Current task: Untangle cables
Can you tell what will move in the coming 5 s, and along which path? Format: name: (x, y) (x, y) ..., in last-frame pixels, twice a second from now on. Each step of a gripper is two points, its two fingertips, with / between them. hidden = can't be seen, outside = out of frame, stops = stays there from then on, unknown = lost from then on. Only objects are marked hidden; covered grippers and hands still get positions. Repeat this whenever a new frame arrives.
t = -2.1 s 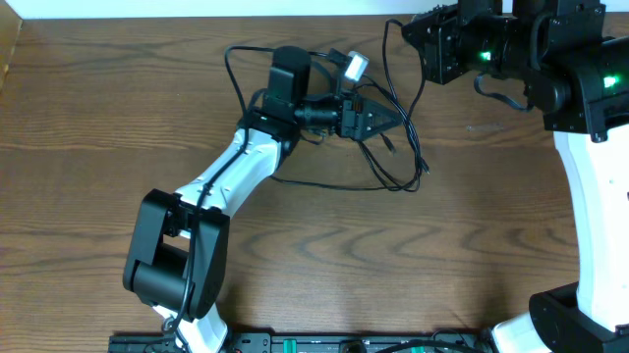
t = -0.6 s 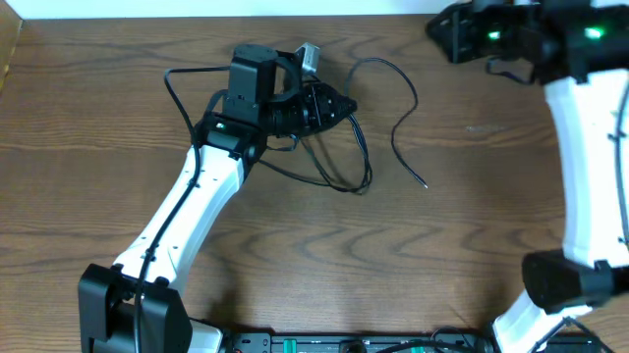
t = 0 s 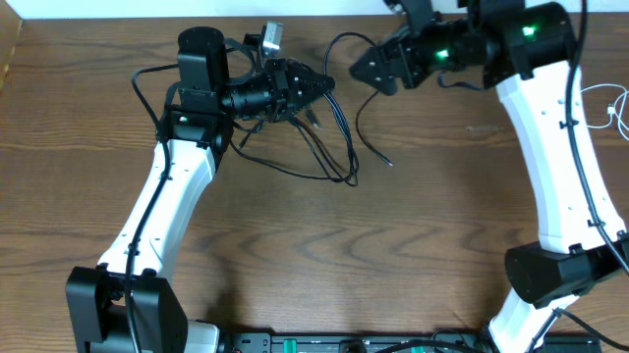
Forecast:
short black cable: (309, 142) (311, 142) (302, 146) (316, 150) (337, 153) (342, 153) (334, 150) (332, 148) (321, 136) (310, 124) (301, 115)
long black cable: (335, 122) (338, 126) (331, 129) (341, 136) (355, 144) (359, 147) (354, 147) (351, 145) (339, 133) (326, 121) (317, 112)
robot's left gripper: (332, 83)/(332, 83) (337, 87)/(338, 86) (335, 88)/(336, 88) (326, 82)/(337, 76) (325, 106)/(349, 96) (335, 103)/(362, 93) (338, 96)/(362, 78) (346, 102)/(365, 79) (337, 76)/(338, 75) (314, 22)/(314, 21) (319, 33)/(320, 32)
robot's right gripper: (351, 70)/(380, 48) (320, 60)/(350, 54) (339, 62)/(339, 62) (379, 76)/(379, 76) (371, 77)/(371, 77) (371, 77)/(371, 77) (370, 76)/(370, 76) (365, 76)/(365, 76) (391, 73)/(391, 73) (380, 62)/(392, 59) (341, 82)/(353, 66)

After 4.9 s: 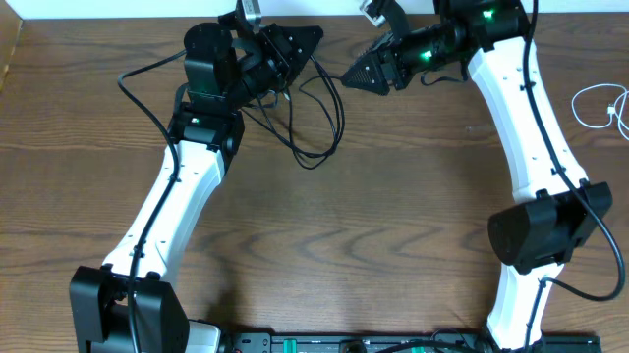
short black cable: (301, 115) (304, 110) (307, 94) (306, 112) (303, 111) (304, 109) (311, 96) (318, 90) (316, 98) (314, 106) (312, 109)
long black cable: (316, 112) (320, 107) (332, 93) (330, 110) (324, 110) (329, 107) (342, 90) (350, 82) (344, 91) (338, 99) (334, 103)
robot's left gripper: (319, 33)/(320, 31) (322, 36)/(323, 34) (329, 30)/(330, 28) (328, 27)/(329, 25) (321, 25)/(321, 23) (323, 32)/(323, 30) (335, 38)/(335, 36) (303, 37)/(304, 28) (298, 95)/(306, 83) (312, 138)/(327, 131) (352, 134)/(372, 131)
robot's right gripper: (342, 80)/(356, 66) (324, 92)/(336, 77) (377, 59)/(377, 59) (352, 69)/(369, 61) (365, 83)/(377, 62) (337, 77)/(344, 63) (358, 53)/(358, 53) (413, 57)/(413, 57) (356, 93)/(356, 93) (355, 91)/(355, 91) (348, 95)/(348, 95)

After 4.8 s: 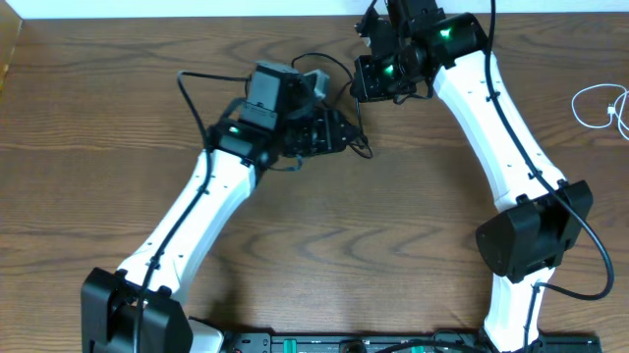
long black cable: (336, 103) (331, 103) (327, 104) (331, 102) (331, 102) (332, 101) (332, 100) (337, 102) (343, 110) (341, 114) (339, 116)
robot's left gripper: (339, 134)/(358, 131) (348, 138)/(366, 133) (353, 123)/(363, 120) (355, 121)/(364, 119) (355, 120)/(363, 117) (357, 107)/(361, 106) (356, 104)/(358, 103) (329, 109)/(343, 103) (321, 124)/(335, 118) (324, 124)/(352, 111) (328, 119)/(350, 97)
robot's right gripper: (351, 92)/(351, 92) (348, 96)/(348, 96) (350, 97)/(350, 97) (363, 92)/(363, 92) (364, 91)/(364, 91) (360, 90)/(360, 90) (367, 90)/(367, 90) (360, 97)/(385, 92) (356, 107)/(372, 102) (348, 112)/(348, 112) (351, 114)/(351, 114)

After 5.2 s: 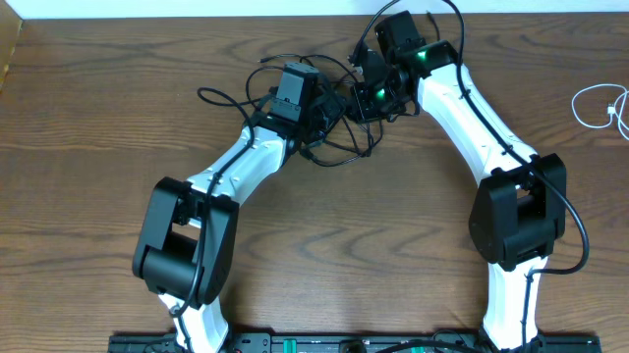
short black cable: (318, 104) (325, 101) (312, 90) (324, 99) stops
long black cable: (338, 116) (349, 110) (340, 98) (332, 112) (346, 117) (351, 114) (327, 118) (316, 122) (312, 127) (301, 124) (310, 133)
robot's left gripper: (332, 120)/(347, 101) (329, 91)/(330, 90) (236, 16)/(237, 16) (90, 25)/(91, 24) (152, 74)/(153, 73) (271, 53)/(272, 53) (294, 37)/(295, 37) (306, 35)/(307, 34) (294, 44)/(295, 43) (299, 54)/(300, 52) (298, 62)/(299, 61)
robot's right gripper: (348, 115)/(348, 115) (386, 97)/(386, 97) (429, 108)/(429, 108) (465, 127)/(465, 127) (469, 127)/(469, 127) (409, 87)/(409, 87) (348, 106)/(349, 102) (308, 132)/(306, 113) (308, 135)/(304, 109) (303, 137)/(299, 109) (304, 117)/(315, 96)

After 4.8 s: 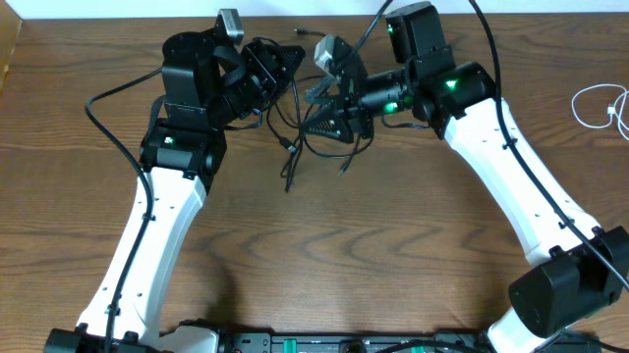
long black cable: (305, 125) (319, 147) (332, 169) (336, 171) (337, 169) (340, 166) (344, 165) (348, 156) (368, 142) (424, 136) (482, 139)
robot's left gripper: (301, 52)/(302, 51) (295, 90)/(296, 89) (309, 148)/(335, 127) (258, 120)/(282, 95) (223, 131)/(247, 104) (216, 133)/(241, 106) (214, 133)/(239, 106) (214, 133)/(239, 106) (214, 133)/(239, 107) (215, 133)/(239, 107) (219, 133)/(245, 107)
robot's right gripper: (301, 126)/(306, 101) (313, 123)/(332, 106) (321, 132)/(345, 114) (304, 160)/(328, 140) (295, 190)/(316, 167) (289, 186)/(307, 159) (298, 188)/(314, 164) (341, 187)/(349, 181) (335, 178)/(335, 178) (552, 43)/(552, 43) (602, 44)/outside

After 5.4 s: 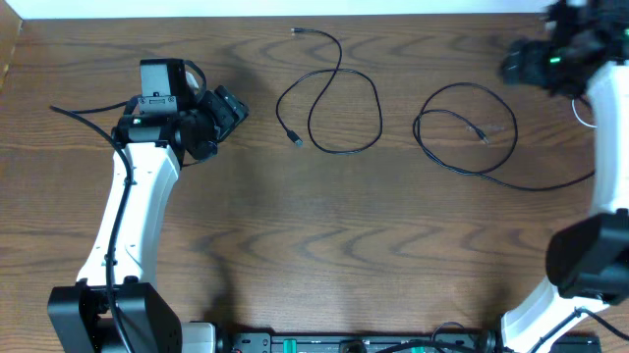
long black cable: (486, 141) (515, 130) (521, 127) (548, 131) (597, 135) (587, 135) (580, 137) stops
robot's right gripper: (498, 69)/(543, 76) (409, 144)/(437, 136) (412, 148)/(427, 142) (457, 135)/(457, 135) outside outside (466, 31)/(511, 34) (366, 97)/(396, 96) (357, 134)/(383, 134) (362, 140)/(377, 140) (390, 140)/(390, 140)

